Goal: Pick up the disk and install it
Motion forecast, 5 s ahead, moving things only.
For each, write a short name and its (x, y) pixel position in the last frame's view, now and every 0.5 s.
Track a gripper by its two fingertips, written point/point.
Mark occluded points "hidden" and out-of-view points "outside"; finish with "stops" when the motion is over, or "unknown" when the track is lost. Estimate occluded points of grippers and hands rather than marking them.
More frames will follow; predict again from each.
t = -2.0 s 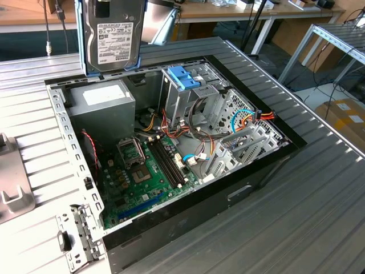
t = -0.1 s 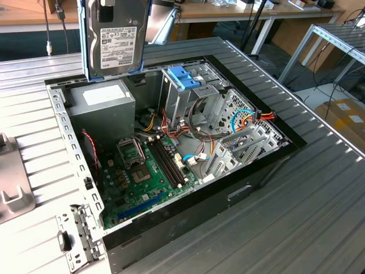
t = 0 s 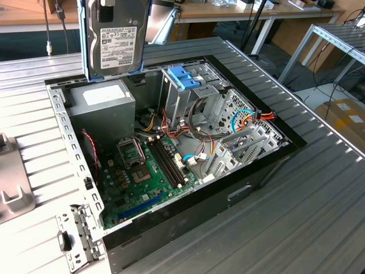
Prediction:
hard disk in blue caddy: (115, 33) (116, 34) (117, 35) (118, 36) (118, 37) (119, 39) (120, 40) (121, 41) (122, 42) stops
gripper: (100, 14)/(108, 23) (101, 15)/(108, 24) (102, 16)/(109, 25) (103, 17)/(110, 26) (103, 18)/(111, 28) (104, 19)/(112, 29) (105, 21)/(113, 30) (106, 22)/(114, 31) (107, 23)/(115, 33) (108, 24)/(116, 34) (109, 25)/(117, 35)

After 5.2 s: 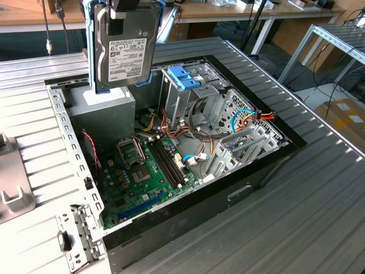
hard disk in blue caddy: (124, 44) (126, 45) (127, 47) (128, 49) (130, 50) (131, 52) (132, 53) (133, 55) (134, 56) (136, 58) (138, 61)
gripper: (109, 26)/(117, 36) (110, 27)/(118, 37) (111, 28)/(120, 39) (113, 30)/(121, 41) (114, 32)/(123, 43) (116, 34)/(124, 44) (117, 35)/(125, 46) (118, 37)/(127, 48) (119, 38)/(128, 49) (121, 40)/(130, 52) (123, 43)/(132, 54)

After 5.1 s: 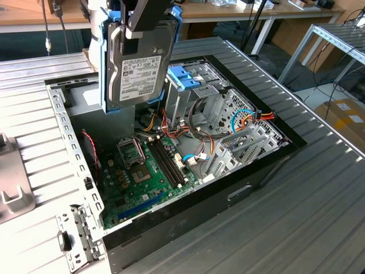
hard disk in blue caddy: (138, 61) (140, 63) (141, 65) (143, 67) (144, 68) (146, 71) (147, 73) (149, 74) (150, 76) (151, 78) (153, 79)
gripper: (123, 43)/(132, 55) (124, 45)/(134, 57) (126, 48)/(136, 60) (128, 49)/(137, 62) (129, 51)/(139, 63) (131, 53)/(141, 66) (132, 56)/(143, 68) (134, 57)/(144, 70) (135, 59)/(145, 72) (136, 60)/(147, 74) (138, 63)/(149, 76)

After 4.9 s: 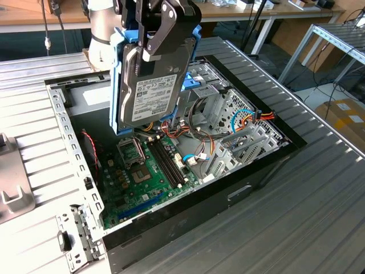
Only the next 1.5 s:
hard disk in blue caddy: (152, 79) (154, 81) (156, 83) (158, 86)
gripper: (138, 62)/(148, 76) (139, 64)/(150, 78) (141, 67)/(152, 80) (143, 69)/(154, 83)

